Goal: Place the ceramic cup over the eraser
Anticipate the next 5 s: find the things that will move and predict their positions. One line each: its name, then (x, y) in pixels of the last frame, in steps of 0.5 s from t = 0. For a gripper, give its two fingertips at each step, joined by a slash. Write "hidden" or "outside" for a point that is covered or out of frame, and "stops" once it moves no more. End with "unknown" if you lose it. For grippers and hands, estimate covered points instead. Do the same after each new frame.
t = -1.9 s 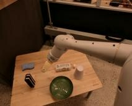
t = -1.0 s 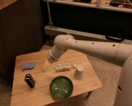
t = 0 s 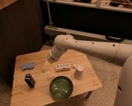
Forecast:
robot's right gripper: (43, 70)/(49, 58) (43, 70)/(49, 58) (44, 69)/(50, 58) (55, 66)/(62, 57) (67, 67)/(76, 59) (71, 70)/(81, 62) (76, 71)/(87, 65) (72, 71)/(82, 65) (71, 72)/(81, 66) (73, 73)/(83, 67) (73, 74)/(83, 68)

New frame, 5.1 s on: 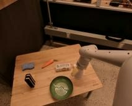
white cup: (79, 73) (77, 73) (76, 74) (76, 74) (76, 74) (76, 74) (75, 74) (75, 74) (73, 65) (64, 52) (48, 47)
robot's right gripper: (72, 74)/(82, 69) (74, 74)/(79, 70) (72, 74)/(80, 70) (72, 74)/(81, 68) (71, 73)/(81, 67) (70, 72)/(80, 66) (73, 72)/(77, 69) (75, 71)/(76, 70) (74, 60)/(75, 59) (64, 46)/(65, 46) (47, 42)/(47, 41)

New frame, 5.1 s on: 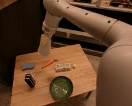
white cup: (45, 46) (31, 54) (24, 62) (24, 70) (25, 74) (27, 72) (27, 72) (26, 74) (25, 75) (25, 75) (27, 78)
robot's right gripper: (44, 42)/(44, 42) (29, 49)/(29, 48) (21, 56)/(21, 55) (21, 64)/(21, 63) (21, 69)/(21, 68) (25, 66)/(25, 65) (24, 67)/(24, 66) (23, 69)/(23, 68) (22, 70)/(22, 68) (21, 75)/(21, 65) (21, 77)/(22, 63)

